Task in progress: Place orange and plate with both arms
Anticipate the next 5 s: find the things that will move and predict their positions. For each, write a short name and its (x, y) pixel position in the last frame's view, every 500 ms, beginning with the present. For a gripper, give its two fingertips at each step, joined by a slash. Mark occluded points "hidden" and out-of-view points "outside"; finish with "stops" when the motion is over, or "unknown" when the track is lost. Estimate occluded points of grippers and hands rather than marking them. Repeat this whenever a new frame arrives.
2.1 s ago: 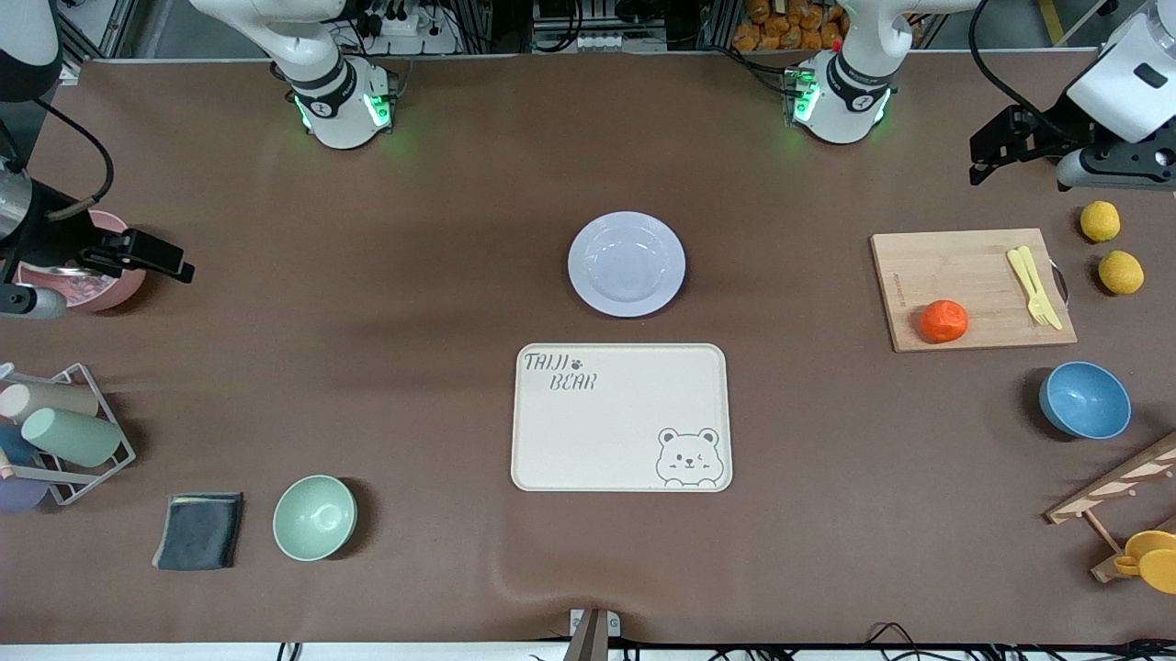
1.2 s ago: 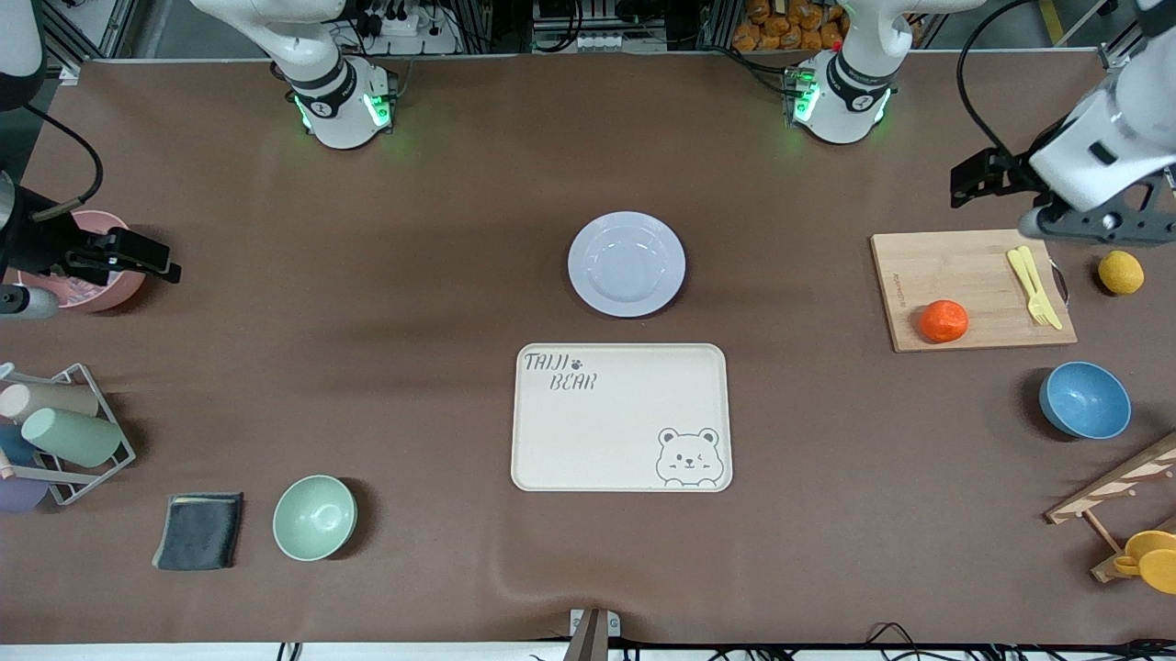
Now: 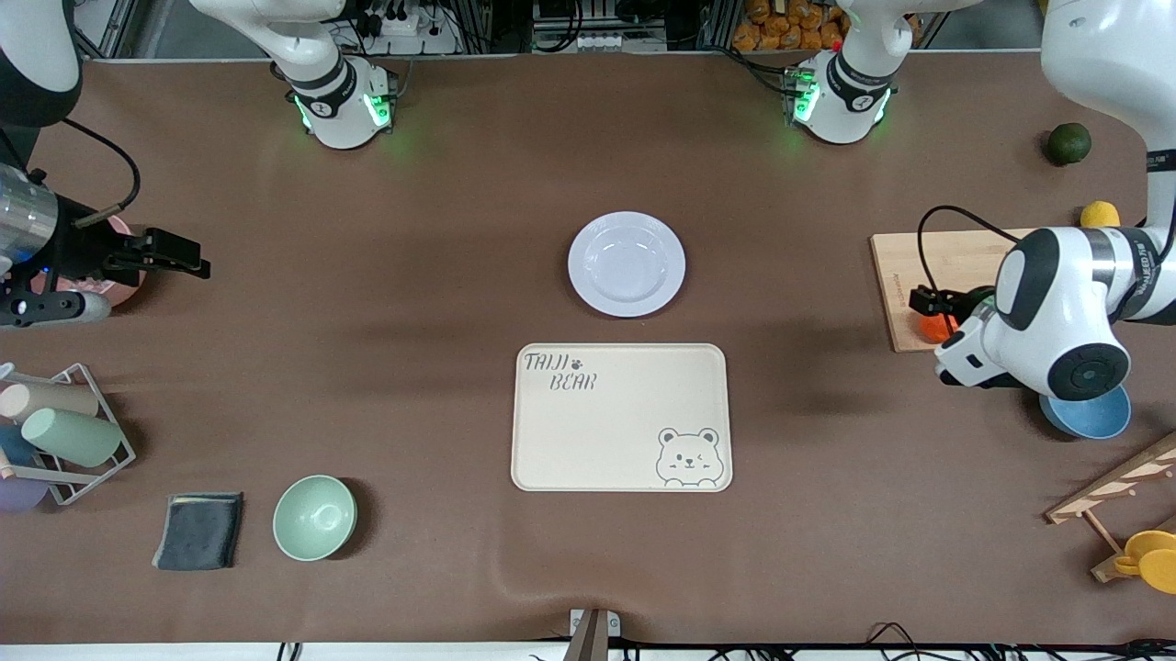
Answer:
orange: (944, 321) (944, 321) (944, 321) (944, 321) (944, 321) (944, 321) (944, 321) (969, 354) (908, 358) (815, 348) hidden
robot's left gripper: (922, 292)/(980, 292) (937, 316)/(991, 310) (949, 312)/(1001, 303) (934, 318)/(983, 308) (921, 318)/(969, 308) (916, 321)/(963, 311) (921, 325)/(957, 318) (950, 355)/(989, 349) (938, 396)/(973, 381) (798, 376)/(834, 360) (701, 314)/(740, 305)
robot's right gripper: (141, 279)/(206, 271) (153, 281)/(216, 274) (225, 291)/(284, 287) (267, 312)/(323, 309) (282, 315)/(336, 312) (312, 318)/(360, 318) (317, 320)/(364, 321) (324, 320)/(370, 322) (332, 324)/(372, 331) (359, 328)/(392, 338) (393, 333)/(417, 342)

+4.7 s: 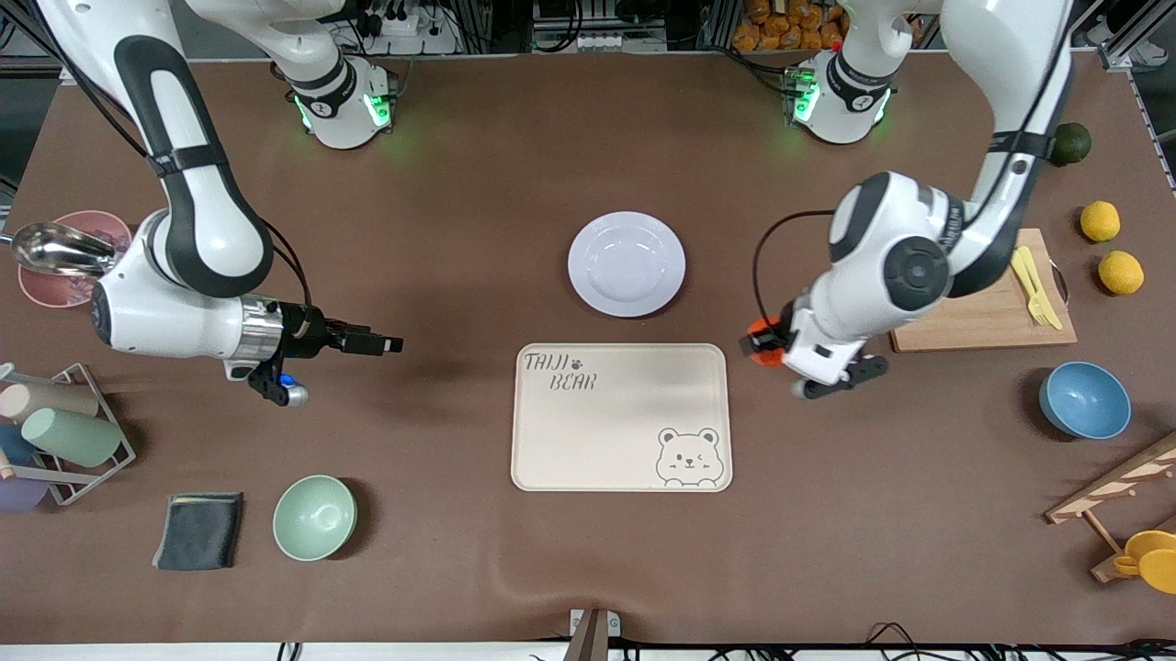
orange: (770, 343) hidden hidden hidden hidden hidden (626, 258) (629, 257) (641, 278) (656, 306) (666, 356)
white plate: (627, 263) (627, 263) (627, 263) (627, 263) (627, 263) (627, 263) (627, 263) (630, 263) (640, 274) (653, 288) (654, 339)
robot's left gripper: (749, 348)/(787, 335) (659, 286)/(698, 279) (605, 245)/(641, 242) (604, 254)/(646, 250) (623, 299)/(673, 288) (742, 357)/(797, 343) (812, 349)/(873, 350) (888, 316)/(955, 323) (946, 236)/(1019, 243) (970, 226)/(1048, 238) (967, 227)/(1046, 233)
robot's right gripper: (370, 333)/(400, 344) (411, 326)/(431, 333) (449, 310)/(466, 310) (483, 306)/(496, 303) (517, 297)/(531, 292) (533, 286)/(546, 280) (560, 276)/(574, 270) (580, 267)/(588, 263) (587, 268)/(588, 268) (603, 274)/(603, 274) (606, 336)/(607, 336)

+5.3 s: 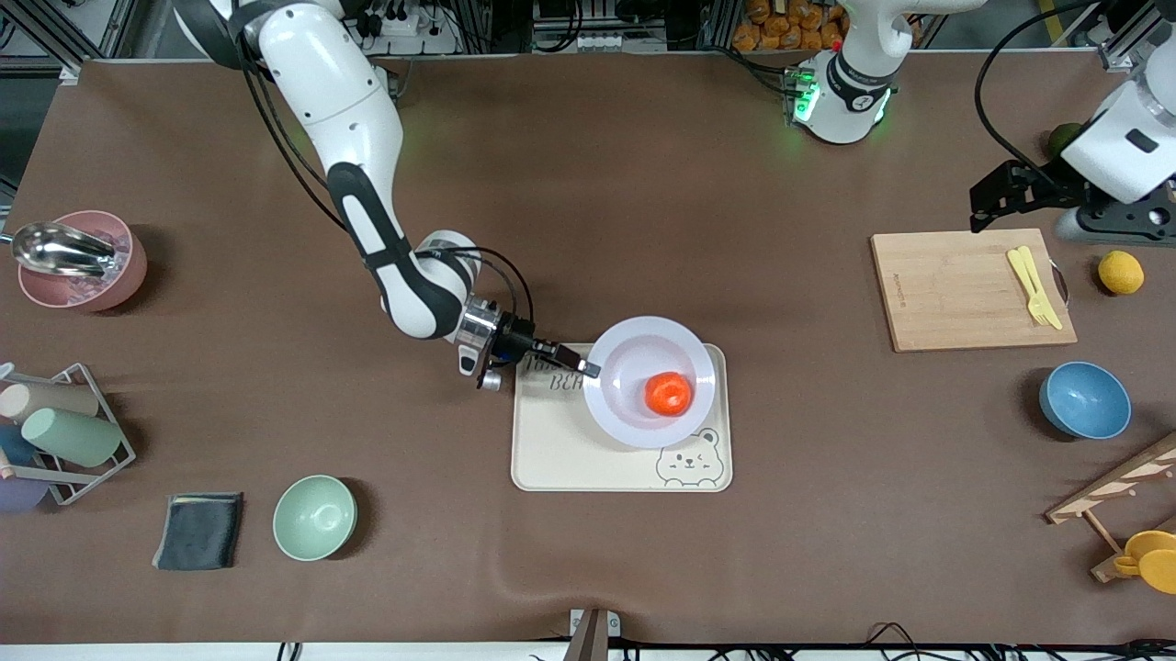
orange: (669, 393) (646, 411) stops
white plate: (649, 382) (634, 398) (629, 400) stops
robot's right gripper: (599, 371)/(600, 371) (583, 389)/(584, 389) (578, 392)/(583, 392) (566, 393)/(573, 393) (553, 395)/(562, 398) (532, 390)/(549, 402) (451, 395)/(484, 404) (332, 413)/(372, 413) (233, 396)/(272, 387) (148, 332)/(196, 318) (95, 308)/(157, 294)

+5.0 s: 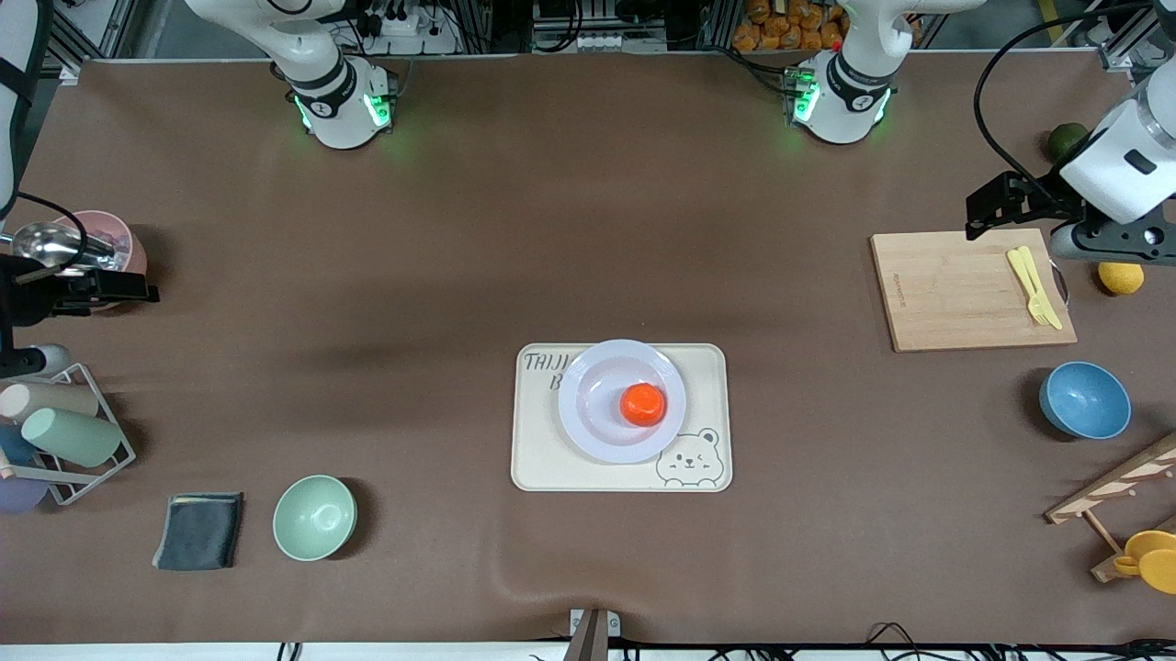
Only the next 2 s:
robot's right gripper: (92, 307)/(155, 294) (95, 313)/(158, 300) (115, 306)/(178, 291) (99, 300)/(165, 287) (89, 293)/(156, 282)

